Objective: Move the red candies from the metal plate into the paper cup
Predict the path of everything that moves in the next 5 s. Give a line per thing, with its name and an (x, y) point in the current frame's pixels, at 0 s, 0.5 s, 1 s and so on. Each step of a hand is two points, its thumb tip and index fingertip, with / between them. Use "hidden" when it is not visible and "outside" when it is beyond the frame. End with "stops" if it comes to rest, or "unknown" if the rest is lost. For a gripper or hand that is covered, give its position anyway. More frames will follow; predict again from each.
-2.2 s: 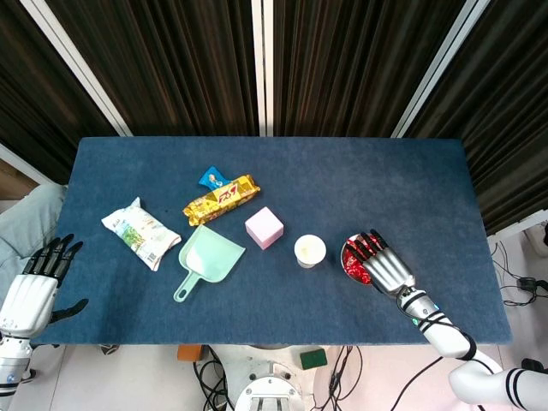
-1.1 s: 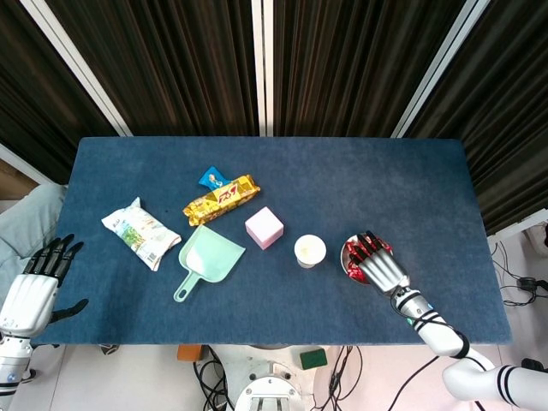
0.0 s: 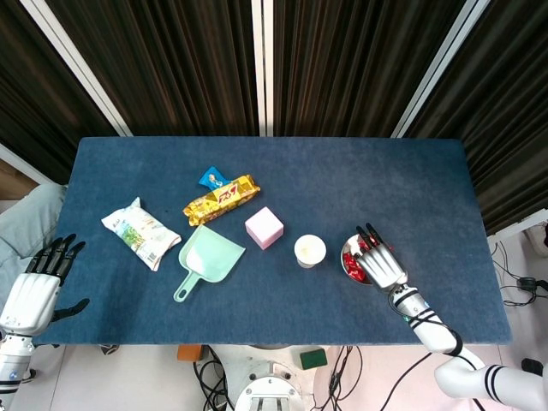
red wrapped candy: (363, 253) (361, 250) (342, 250) (314, 252) (308, 252) stops
right robot hand: (364, 260)/(356, 254) (363, 257)/(355, 248) (345, 255)/(337, 243) (316, 254)/(307, 241) (310, 253)/(301, 240) (320, 254)/(308, 235) (357, 263)/(340, 232) (397, 277)/(378, 240) (389, 275)/(376, 249) (380, 267)/(371, 253) (377, 264)/(369, 255)

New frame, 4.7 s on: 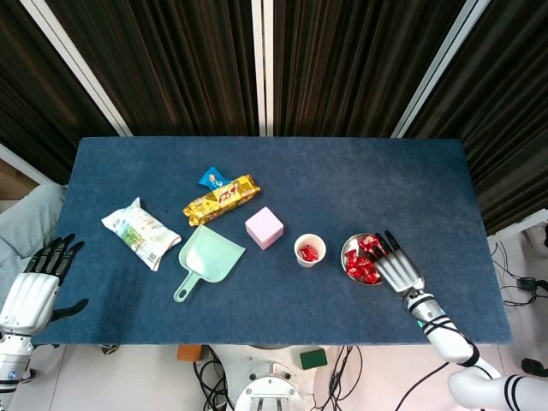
red wrapped candy: (374, 259) (374, 259) (373, 256) (371, 255) (373, 252) (340, 249) (313, 248) (310, 251) stops
red wrapped candy: (371, 273) (370, 273) (368, 273) (368, 272) (374, 269) (378, 269) (381, 269) (381, 269) hidden (381, 269) (381, 269)
right robot hand: (378, 265)/(369, 254) (376, 264)/(369, 256) (374, 262)/(367, 254) (372, 260)/(365, 252) (374, 257)/(368, 246) (342, 253)/(334, 238) (317, 250)/(308, 233) (320, 250)/(307, 227) (353, 256)/(336, 224) (392, 280)/(383, 241) (394, 278)/(387, 257)

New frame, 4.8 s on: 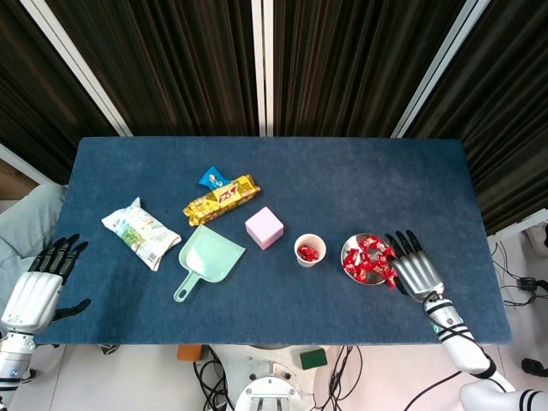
red wrapped candy: (390, 279) (390, 281) (382, 268) (347, 255) (313, 247) (309, 253) stops
right robot hand: (395, 279)/(388, 256) (392, 277)/(386, 258) (383, 271)/(378, 253) (350, 258)/(344, 240) (322, 246)/(313, 227) (346, 251)/(333, 227) (409, 276)/(403, 249) (412, 284)/(407, 259) (407, 285)/(403, 259) (404, 285)/(400, 259) (402, 289)/(396, 264)

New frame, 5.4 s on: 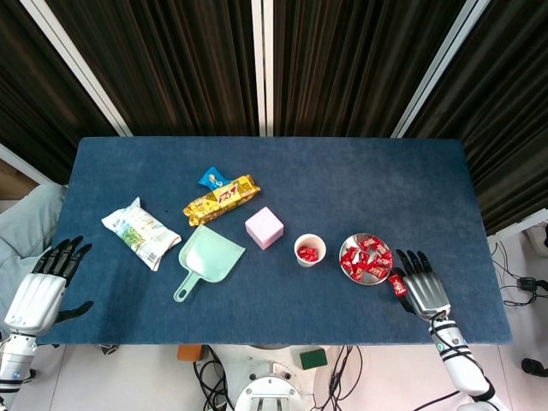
red wrapped candy: (397, 285) (399, 288) (396, 289) (393, 288) (390, 285) (372, 263) (341, 238) (316, 245) (310, 250) stops
right robot hand: (401, 296)/(394, 271) (401, 298)/(395, 273) (400, 295)/(395, 275) (397, 291)/(394, 276) (395, 288)/(393, 273) (378, 266)/(376, 251) (347, 241)/(342, 224) (323, 248)/(315, 229) (341, 255)/(324, 225) (368, 266)/(357, 239) (364, 274)/(358, 250)

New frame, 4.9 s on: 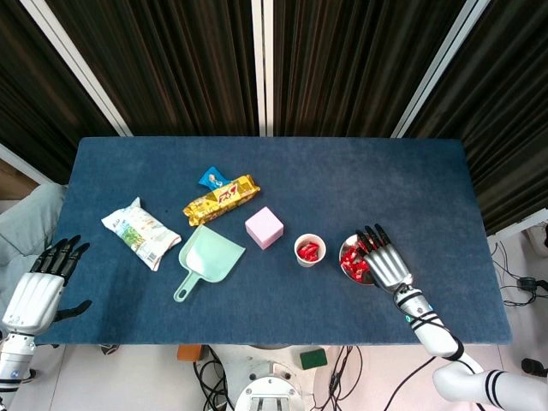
red wrapped candy: hidden hidden hidden hidden (348, 253) (307, 252) stops
right robot hand: (364, 274)/(358, 249) (364, 273)/(357, 252) (365, 271)/(360, 252) (366, 269)/(360, 250) (349, 259)/(342, 244) (310, 259)/(300, 243) (311, 259)/(295, 240) (355, 255)/(337, 223) (355, 263)/(344, 241) (357, 261)/(348, 244) (360, 261)/(351, 246)

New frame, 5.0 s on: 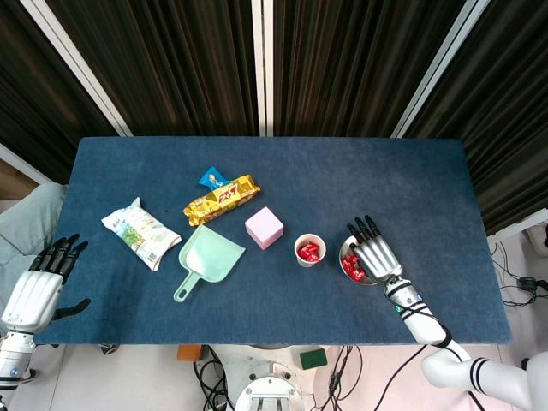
red wrapped candy: (353, 259) (346, 251) (325, 244) (311, 246) stops
red wrapped candy: (358, 272) (359, 272) (358, 272) hidden (360, 272) (360, 272) (358, 272) (358, 272) (350, 256) (320, 248) (310, 248)
right robot hand: (360, 261)/(351, 246) (352, 253)/(346, 237) (331, 247)/(323, 230) (331, 255)/(321, 237) (363, 269)/(353, 249) (366, 276)/(358, 257) (363, 276)/(354, 259) (364, 275)/(356, 258) (355, 258)/(350, 241) (327, 250)/(320, 234) (321, 249)/(304, 223)

